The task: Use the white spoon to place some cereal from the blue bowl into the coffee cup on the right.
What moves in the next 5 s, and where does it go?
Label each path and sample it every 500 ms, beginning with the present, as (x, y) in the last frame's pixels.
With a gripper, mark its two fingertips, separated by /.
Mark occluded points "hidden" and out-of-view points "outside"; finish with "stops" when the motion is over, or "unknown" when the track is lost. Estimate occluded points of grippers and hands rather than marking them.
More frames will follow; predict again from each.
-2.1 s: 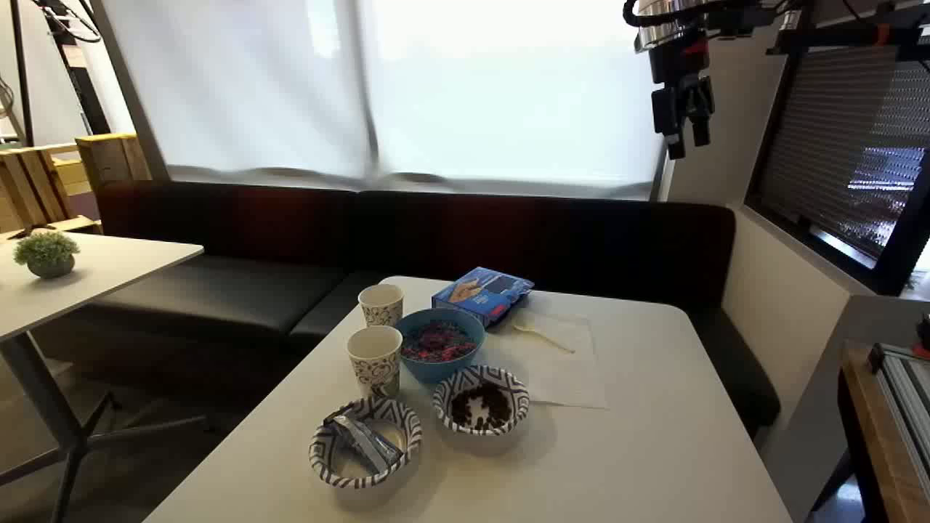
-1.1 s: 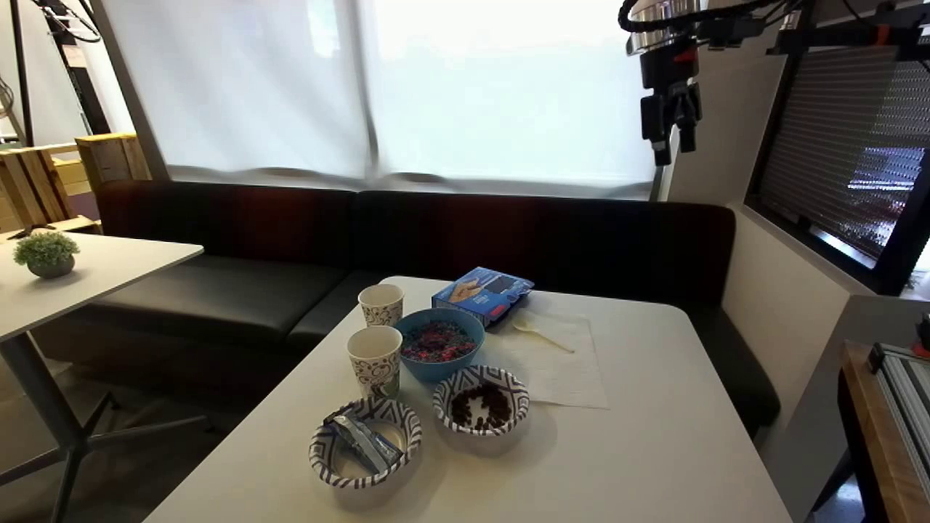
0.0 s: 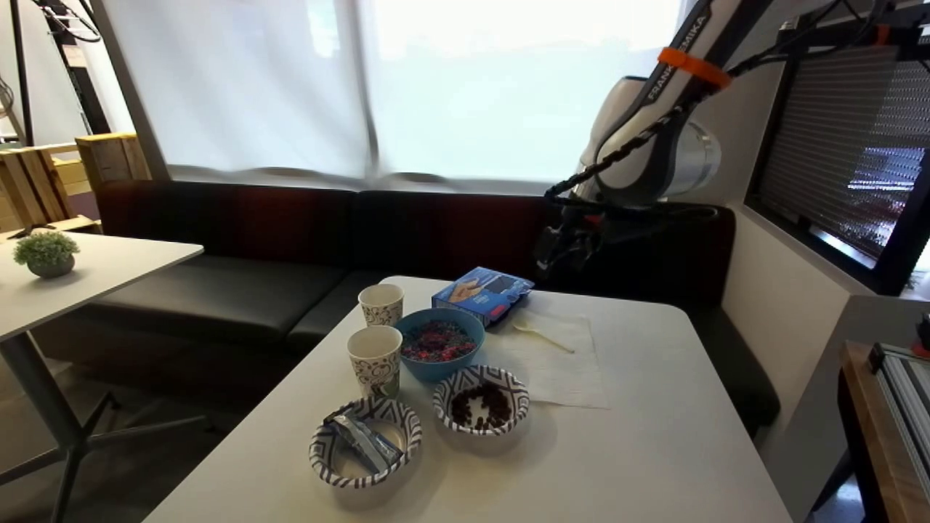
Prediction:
white plastic spoon: (539, 336) (539, 336) (539, 336) (539, 336) (539, 336) (539, 336) (539, 336) (539, 333) (538, 327) (538, 320) (539, 304)
gripper: (574, 267)/(543, 276) (563, 303)/(532, 313) (566, 306)/(536, 317) (559, 307)/(531, 320) (559, 319)/(532, 334) (554, 325)/(535, 336) (546, 327)/(538, 332) (546, 330)/(536, 335) (540, 331)/(535, 335) (539, 328)/(535, 331) (543, 305)/(541, 309)

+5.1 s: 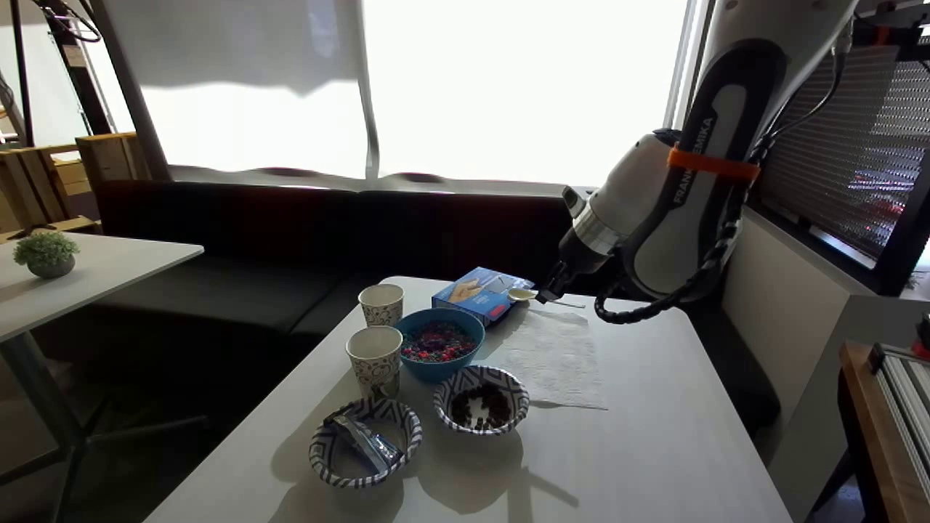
white plastic spoon: (539, 298) (530, 291) (527, 295) (504, 306) (491, 298) (471, 310) (462, 320) (458, 328) (454, 331) stops
gripper: (541, 297)/(539, 301) (532, 289)/(531, 294) (528, 293)/(527, 298) (503, 305)/(504, 310) (490, 293)/(492, 297) (471, 305)/(474, 310) (463, 316)/(466, 321) (453, 326)/(456, 330) stops

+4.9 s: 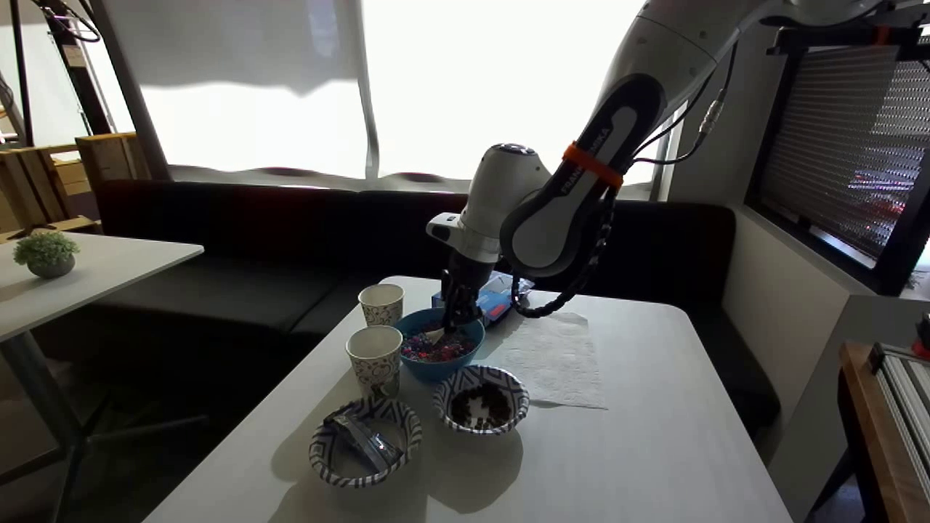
white plastic spoon: (449, 330) (449, 322) (443, 306) (437, 289) (430, 273) (422, 275) (414, 277) (409, 275) (406, 271) stops
spoonful of colorful cereal: (421, 340) (424, 333) (418, 315) (412, 295) (405, 276) (398, 278) (390, 281) (386, 280) (384, 278) (381, 283) (382, 288)
gripper: (446, 326)/(449, 331) (450, 320)/(453, 324) (448, 302)/(450, 306) (437, 284)/(439, 288) (433, 271)/(434, 275) (417, 272)/(418, 277) (410, 271)/(411, 275) (411, 272)/(411, 277) (407, 266)/(408, 271) (403, 270)/(405, 276) (400, 267)/(402, 273)

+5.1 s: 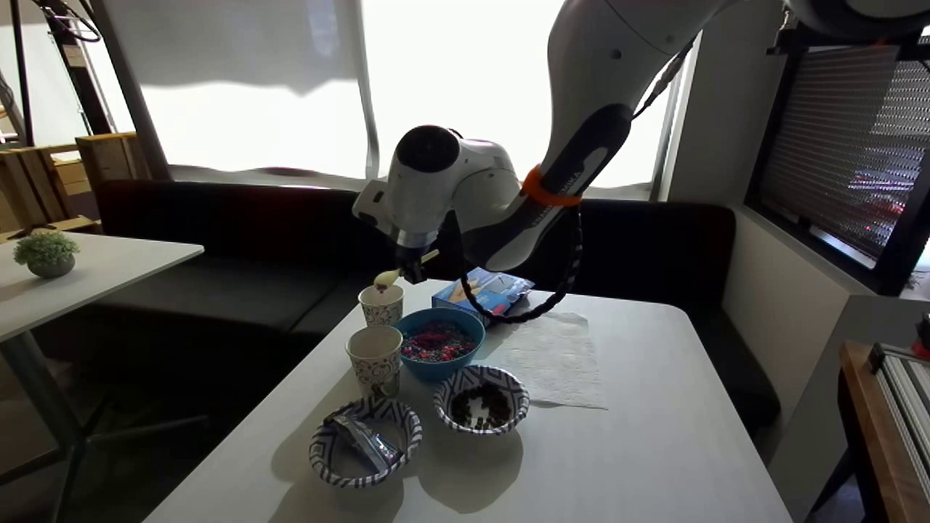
white plastic spoon: (401, 270) (400, 269) (402, 264) (425, 262) (466, 284) (477, 305) (462, 310) (452, 320) (450, 330) stops
gripper: (400, 266)/(403, 272) (400, 262)/(403, 267) (394, 255)/(397, 261) (424, 255)/(426, 261) (469, 282)/(473, 288) (480, 306)/(483, 311) (455, 305)/(457, 310) (452, 318)/(455, 323) (447, 326)/(449, 331) (441, 323)/(446, 337) (422, 278)/(422, 311)

